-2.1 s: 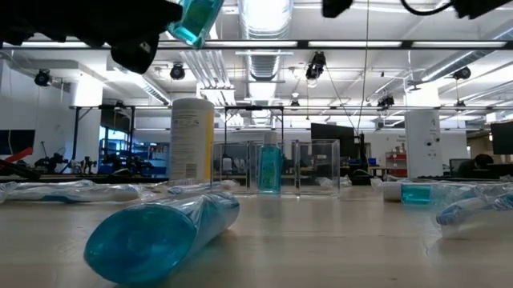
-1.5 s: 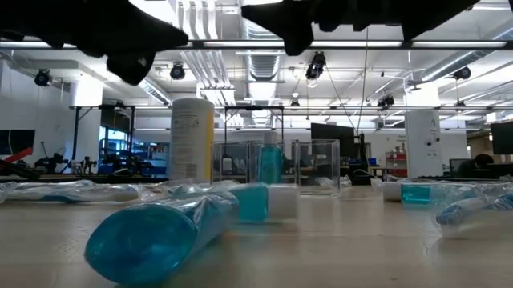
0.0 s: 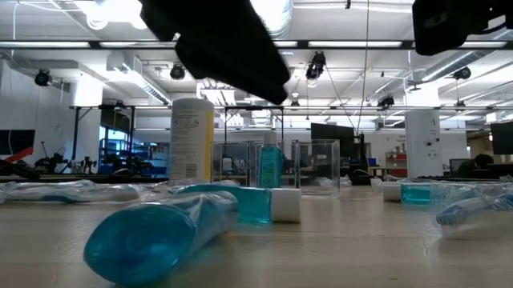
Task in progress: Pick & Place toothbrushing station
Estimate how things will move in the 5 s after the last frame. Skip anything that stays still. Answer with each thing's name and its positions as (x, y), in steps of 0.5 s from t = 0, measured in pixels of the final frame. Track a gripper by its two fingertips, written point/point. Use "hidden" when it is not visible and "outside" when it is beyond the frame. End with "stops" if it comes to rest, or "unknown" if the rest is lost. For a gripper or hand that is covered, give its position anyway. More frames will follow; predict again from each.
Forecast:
blue mouthwash bottle with white cap: (237, 204) (237, 204) (237, 204) (244, 201) (255, 195) (265, 188) (274, 185) (279, 169) (279, 145) (281, 119) (289, 87)
robot's left gripper: (277, 99)/(278, 83) (251, 159)/(244, 167) (230, 183)/(219, 196) (230, 218)/(217, 234) (219, 253)/(216, 260) (229, 256)/(227, 263) (243, 245)/(243, 250) (254, 205)/(254, 208) (258, 193)/(259, 196) (279, 123)/(280, 122) (300, 65)/(302, 61)
robot's right gripper: outside outside outside outside outside outside outside/(441, 1) outside/(441, 2) outside/(441, 1) outside/(421, 5) outside

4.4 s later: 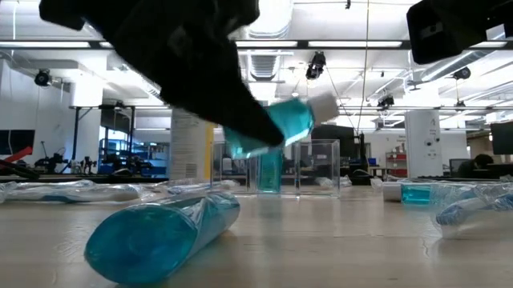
blue mouthwash bottle with white cap: (280, 126) (288, 93) (296, 61) (302, 36) (301, 43) (303, 46) (310, 41) (289, 44) (275, 99) (269, 118) (277, 125)
robot's left gripper: (275, 139)/(277, 138) (299, 67)/(302, 63) (302, 56)/(304, 51) (300, 55)/(302, 50) (298, 59)/(300, 54) (297, 55)/(302, 44) (226, 64)/(223, 48) (171, 101)/(171, 101) (168, 105)/(167, 104) stops
robot's right gripper: outside outside outside/(335, 11) (338, 8)/(314, 22) (324, 20)/(316, 23) (326, 24)/(318, 27) (323, 16)/(319, 20) (289, 26)/(287, 32) (266, 79)/(266, 82) (261, 103)/(262, 105) (270, 109)/(271, 111)

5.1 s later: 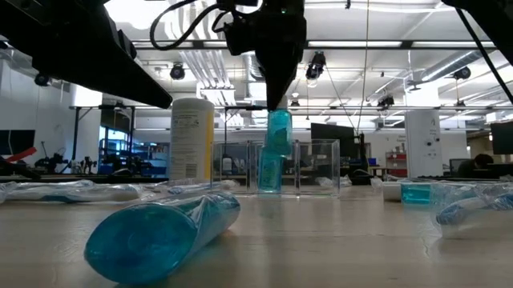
blue mouthwash bottle with white cap: (279, 126) (282, 133) (284, 141) (287, 146) (289, 150) (287, 150) (283, 152) (277, 153) (274, 159) (281, 160) (289, 161)
robot's right gripper: (271, 110)/(271, 112) (275, 118)/(275, 120) (279, 126)/(279, 127) (277, 130)/(277, 131) (280, 134)/(280, 135) (278, 134)/(277, 135) (267, 133)/(267, 134) (268, 136)/(269, 137) (263, 142)/(264, 143) (263, 147)/(264, 149) (260, 137)/(263, 140)

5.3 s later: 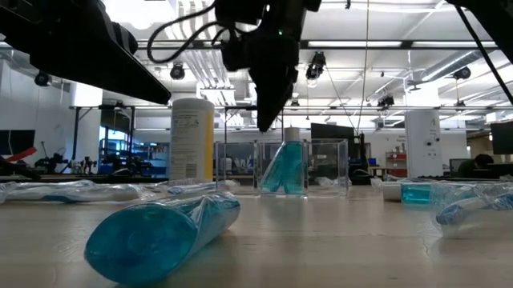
robot's left gripper: (166, 98)/(165, 97) (168, 93)/(167, 92) (180, 53)/(179, 51) (202, 10)/(202, 8) (236, 22)/(236, 21) (278, 44)/(278, 44) (287, 96)/(287, 96) (288, 122)/(288, 122) (289, 121)/(289, 121) (291, 129)/(291, 129) (285, 137)/(285, 137)
robot's right gripper: (260, 126)/(262, 130) outside outside outside (423, 30)/(418, 34) (424, 66)/(421, 69) (411, 91)/(408, 93) (374, 132)/(372, 134) (342, 163)/(341, 164) (338, 167)/(338, 167) (342, 171)/(341, 171)

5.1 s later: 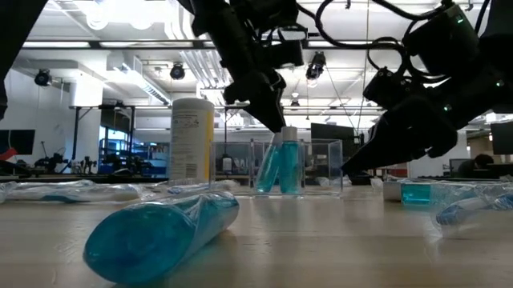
blue mouthwash bottle with white cap: (289, 161) (279, 160) (277, 160) (269, 160) (266, 160) (264, 160) stops
blue mouthwash bottle with white cap: (271, 164) (259, 164) (258, 164) (251, 165) (248, 165) (245, 164) (243, 164) (240, 163) stops
clear acrylic organizer: (276, 168) (264, 168) (261, 168) (253, 168) (250, 168) (246, 168) (243, 167) (237, 167) (232, 166) stops
robot's left gripper: (282, 134)/(282, 134) (271, 134)/(271, 134) (263, 123)/(263, 123) (269, 119)/(269, 119) (263, 122)/(263, 122) (260, 131)/(260, 131) (251, 133)/(251, 133) (243, 131)/(243, 131) (245, 104)/(245, 105) (221, 45)/(220, 44) (199, 164)/(199, 164)
robot's right gripper: (342, 172)/(341, 172) (337, 167)/(337, 167) (335, 165)/(336, 165) (326, 148)/(325, 149) (328, 131)/(328, 132) (310, 119)/(309, 120) (297, 141)/(296, 141) (295, 140)/(295, 141) (289, 126)/(289, 127) (311, 120)/(311, 120) (306, 153)/(306, 153)

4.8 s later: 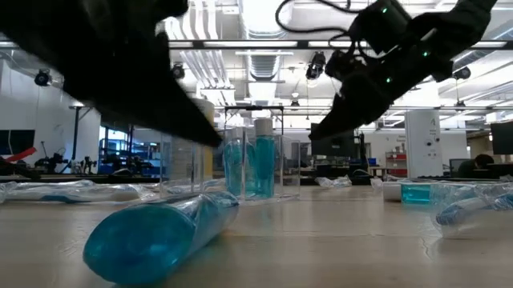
blue mouthwash bottle with white cap: (264, 158) (258, 159) (250, 160) (242, 160) (242, 160) (245, 160) (256, 160) (259, 160) stops
blue mouthwash bottle with white cap: (237, 162) (235, 162) (232, 164) (224, 164) (224, 164) (227, 164) (239, 165) stops
clear acrylic organizer: (232, 166) (227, 166) (231, 168) (226, 169) (226, 169) (229, 169) (241, 169) (245, 169) stops
robot's left gripper: (213, 143)/(213, 143) (180, 186)/(180, 186) (165, 194)/(165, 194) (162, 174)/(162, 174) (129, 134)/(129, 134) (159, 152)/(159, 152) (177, 163)/(177, 163) (179, 139)/(179, 139) (166, 154)/(166, 154) (161, 163)/(161, 163) (164, 167)/(164, 168)
robot's right gripper: (309, 140)/(309, 140) (303, 172)/(304, 172) (294, 175)/(295, 176) (297, 174)/(296, 175) (307, 182)/(307, 182) (302, 174)/(302, 174) (306, 178)/(306, 177) (320, 156)/(320, 156) (299, 97)/(299, 97) (261, 126)/(261, 126) (258, 132)/(258, 132)

